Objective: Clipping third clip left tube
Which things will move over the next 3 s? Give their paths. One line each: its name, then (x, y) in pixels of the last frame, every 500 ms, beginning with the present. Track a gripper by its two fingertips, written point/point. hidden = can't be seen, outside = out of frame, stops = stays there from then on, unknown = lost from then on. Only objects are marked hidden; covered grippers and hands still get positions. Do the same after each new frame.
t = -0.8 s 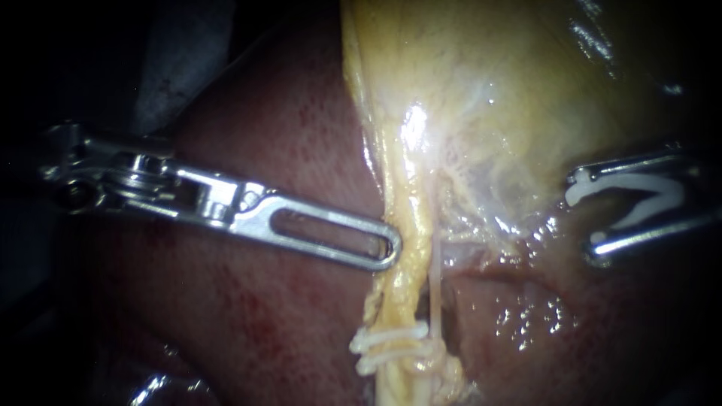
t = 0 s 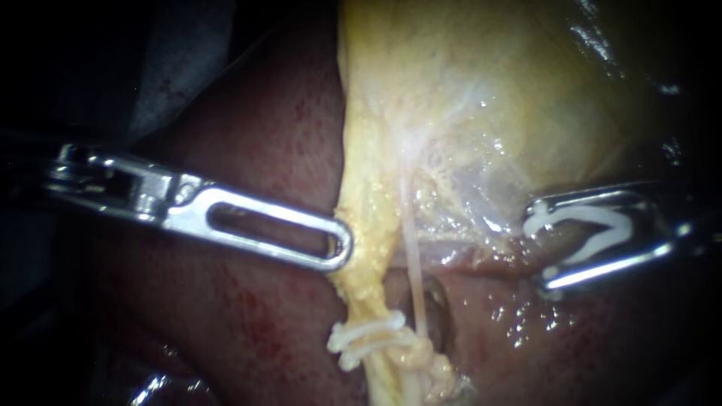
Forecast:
white surgical clip: (579, 237) (487, 281) (420, 294) (373, 301) (352, 305) (349, 299) (342, 299)
left gripper: (352, 246)/(344, 242) (339, 254)/(332, 251) (341, 257)/(334, 253) stops
right gripper: (527, 210)/(539, 288) (440, 251)/(441, 327) (379, 264)/(372, 336) (336, 274)/(330, 340) (314, 282)/(310, 342) (310, 285)/(305, 327) (300, 294)/(298, 315)

